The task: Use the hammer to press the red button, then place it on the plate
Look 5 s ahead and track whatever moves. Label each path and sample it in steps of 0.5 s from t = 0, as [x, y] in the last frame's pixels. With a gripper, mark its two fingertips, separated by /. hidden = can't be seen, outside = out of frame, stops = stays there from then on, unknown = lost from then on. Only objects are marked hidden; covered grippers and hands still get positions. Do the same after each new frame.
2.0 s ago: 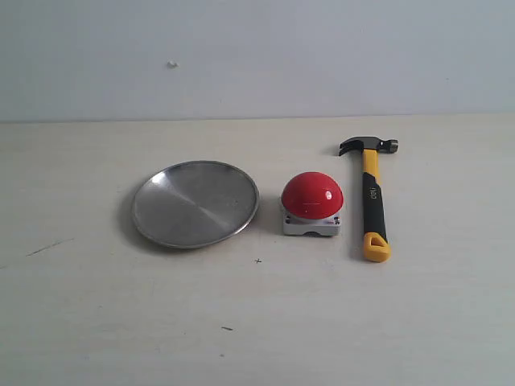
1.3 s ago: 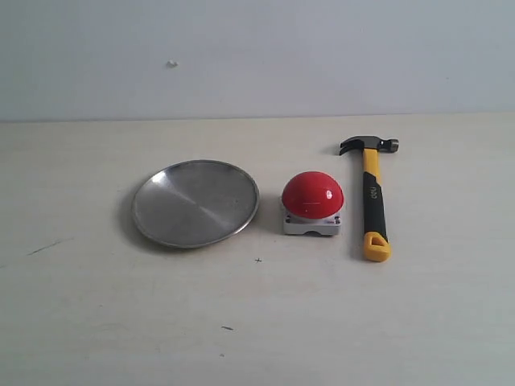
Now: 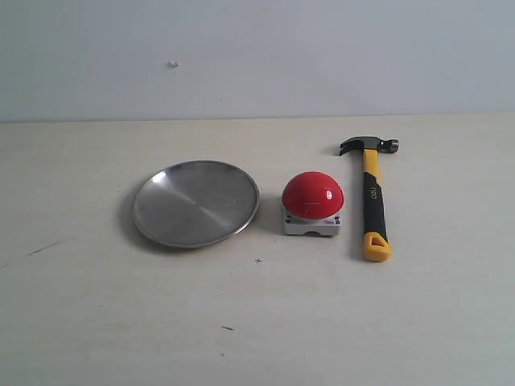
robot's right gripper: outside outside outside outside [483, 46]/[483, 46] [461, 126]/[463, 126] [396, 154]/[419, 158] [350, 140]/[381, 143] [354, 153]/[385, 156] [352, 166]/[383, 168] [356, 168]/[387, 170]

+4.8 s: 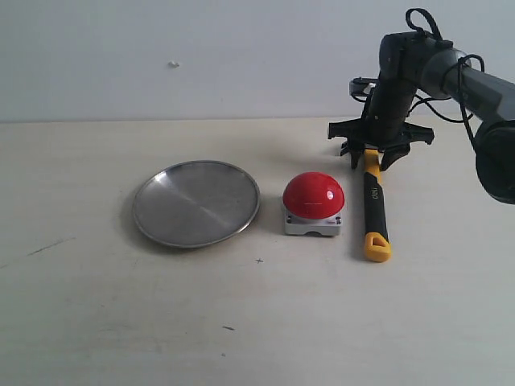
yellow and black claw hammer: [373, 195] [373, 195] [387, 198] [409, 199] [423, 209] [411, 260] [384, 283] [373, 257] [397, 205] [427, 172] [448, 160]
robot's right gripper: [353, 168]/[384, 170] [354, 167]/[383, 169] [363, 168]/[380, 168] [365, 162]/[383, 161] [386, 161]/[407, 162] [387, 198]/[410, 204] [346, 202]/[364, 213] [345, 176]/[362, 183] [382, 134]/[403, 140] [416, 104]/[439, 113] [451, 111]/[477, 117]

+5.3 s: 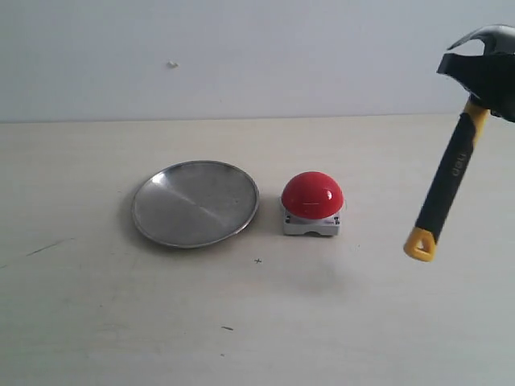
yellow and black claw hammer: [462, 140] [363, 131] [339, 160] [320, 155] [311, 151] [306, 150] [291, 172] [286, 159] [284, 170] [282, 181] [283, 186]
robot's left gripper: outside outside outside outside [32, 121]/[33, 121] [138, 151]/[144, 153] [166, 132]/[191, 143] [86, 97]/[117, 118] outside/[2, 183] [130, 208]/[159, 219] [196, 195]/[223, 216]
robot's right gripper: [463, 82]/[488, 90] [384, 83]/[394, 101] [365, 76]/[371, 93] [352, 76]/[359, 93] [316, 75]/[328, 91] [336, 75]/[345, 95] [319, 112]/[327, 130] [310, 95]/[319, 111] [309, 103]/[319, 119] [304, 113]/[314, 129] [305, 121]/[316, 137]

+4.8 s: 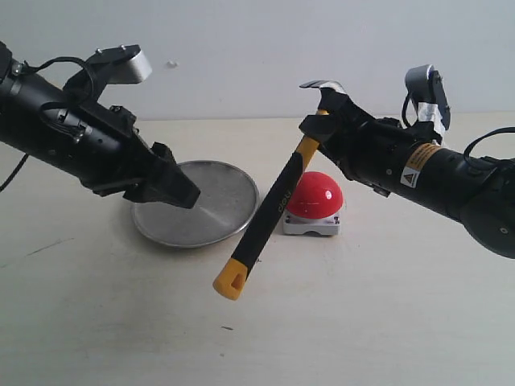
yellow and black claw hammer: [282, 187] [283, 185] [291, 188] [291, 190] [291, 192] [291, 195] [289, 197] [288, 197] [290, 198] [298, 191] [304, 193]
robot's left gripper: [168, 188]/[198, 200] [214, 190]/[241, 215] [228, 225]/[255, 245] [252, 225]/[282, 251] [256, 238]/[287, 264] [264, 230]/[296, 252] [264, 244]/[296, 264] [275, 250]/[289, 258] [275, 251]/[289, 260] [279, 238]/[293, 246] [282, 234]/[296, 243]
robot's right gripper: [305, 121]/[315, 137] [307, 121]/[318, 137] [312, 125]/[323, 141] [312, 126]/[323, 141] [309, 127]/[321, 142] [308, 129]/[320, 144] [309, 134]/[321, 149] [308, 135]/[320, 150] [297, 129]/[318, 157] [292, 139]/[317, 168] [308, 156]/[339, 183]

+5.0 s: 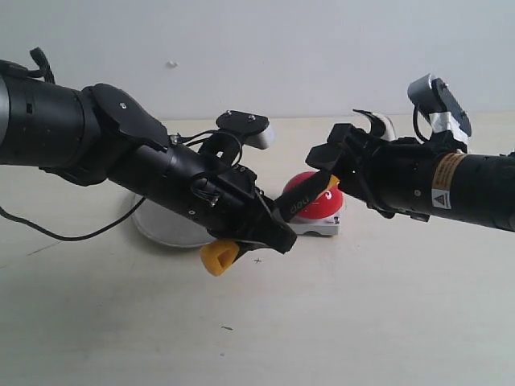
yellow and black claw hammer: [304, 193] [303, 193] [303, 193] [303, 193] [307, 169] [321, 141] [324, 122] [297, 123] [245, 109] [212, 145] [256, 164]
robot's left gripper: [282, 234]/[296, 243] [280, 232]/[294, 242] [280, 232]/[294, 242] [280, 232]/[294, 242] [281, 211]/[295, 221] [302, 187]/[317, 194] [307, 177]/[323, 182] [287, 178]/[304, 180] [228, 152]/[245, 159] [172, 187]/[192, 194] [246, 206]/[269, 211]
robot's right gripper: [308, 156]/[339, 183] [309, 155]/[350, 187] [334, 169]/[377, 195] [385, 290]/[407, 281] [450, 296]/[450, 296] [484, 303]/[485, 303] outside stops

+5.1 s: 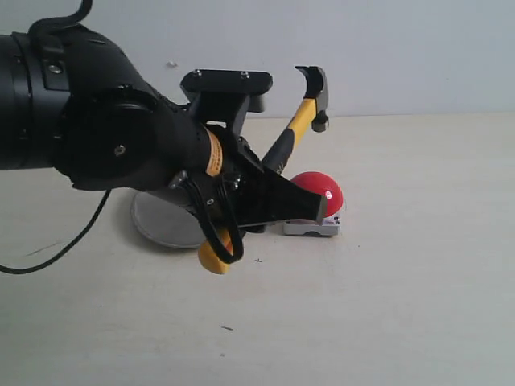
yellow and black claw hammer: [268, 166] [283, 188] [266, 177] [278, 180] [281, 187] [279, 188] [270, 209] [259, 211] [261, 168] [252, 222] [267, 191]
robot's left gripper: [258, 211]/[281, 217] [270, 231]/[292, 237] [256, 220]/[277, 225] [267, 223]/[289, 229] [269, 230]/[291, 236] [265, 230]/[286, 236] [254, 251]/[274, 259] [244, 252]/[264, 260] [248, 232]/[268, 238] [241, 236]/[261, 243] [248, 146]/[270, 148]

